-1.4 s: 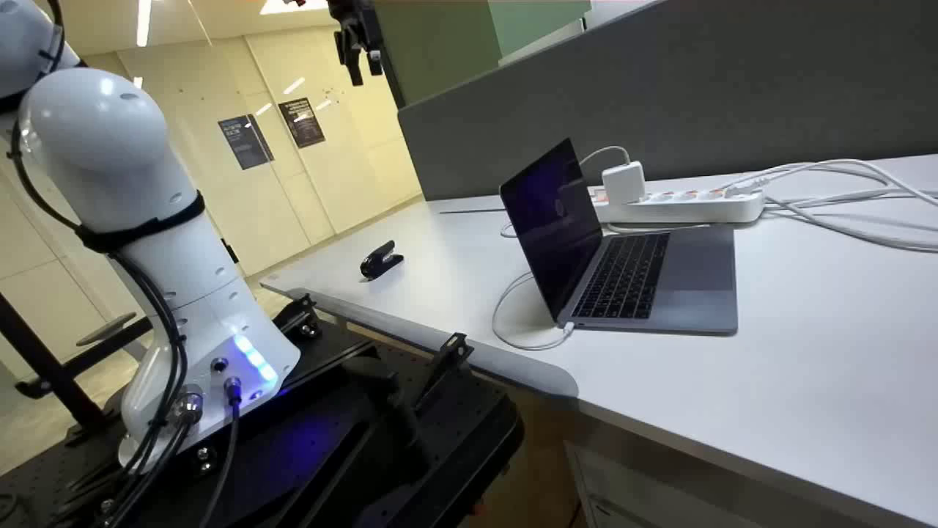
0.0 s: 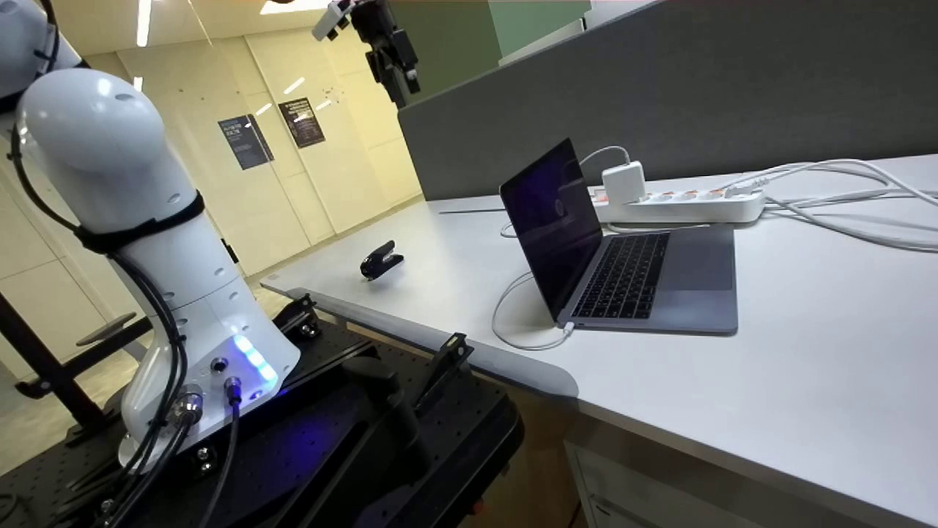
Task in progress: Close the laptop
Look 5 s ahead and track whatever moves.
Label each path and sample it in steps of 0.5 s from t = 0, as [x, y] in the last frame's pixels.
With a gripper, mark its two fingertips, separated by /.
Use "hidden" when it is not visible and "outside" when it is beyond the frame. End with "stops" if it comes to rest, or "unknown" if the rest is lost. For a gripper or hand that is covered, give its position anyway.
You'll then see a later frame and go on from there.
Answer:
gray laptop: [613, 257] [613, 257] [613, 257] [613, 257] [613, 257] [613, 257] [616, 256] [625, 256] [641, 260] [649, 264] [653, 264]
gripper: [417, 92]/[398, 100] [459, 134]/[441, 140] [477, 150]/[459, 156] [481, 147]/[460, 158] [501, 164]/[472, 174] [514, 175]/[479, 182] [531, 172]/[495, 179] [553, 167]/[515, 174] [596, 169]/[557, 175] [641, 195]/[602, 193] [657, 212]/[618, 206]

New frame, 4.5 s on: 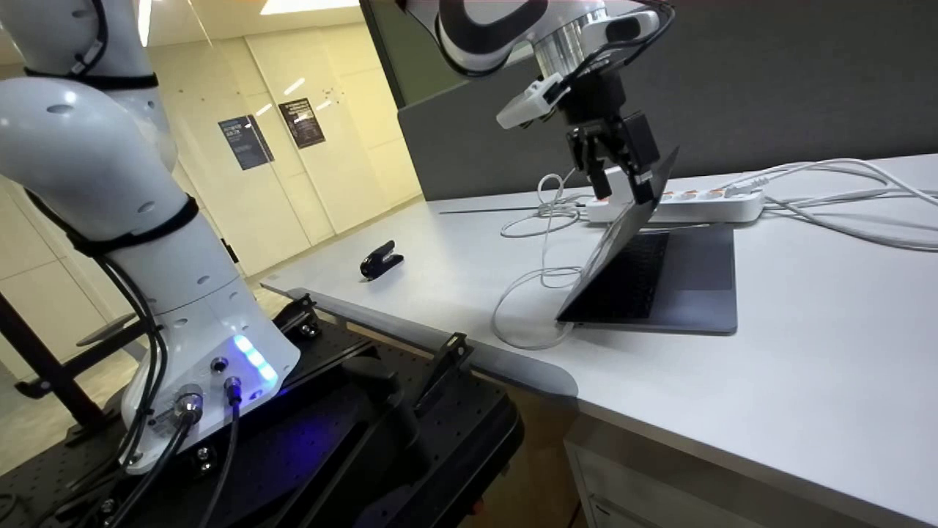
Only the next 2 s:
gripper: [644, 197]/[605, 195] [657, 212]/[618, 206] [662, 218]/[625, 212] [682, 234]/[647, 225] [701, 262]/[665, 248]

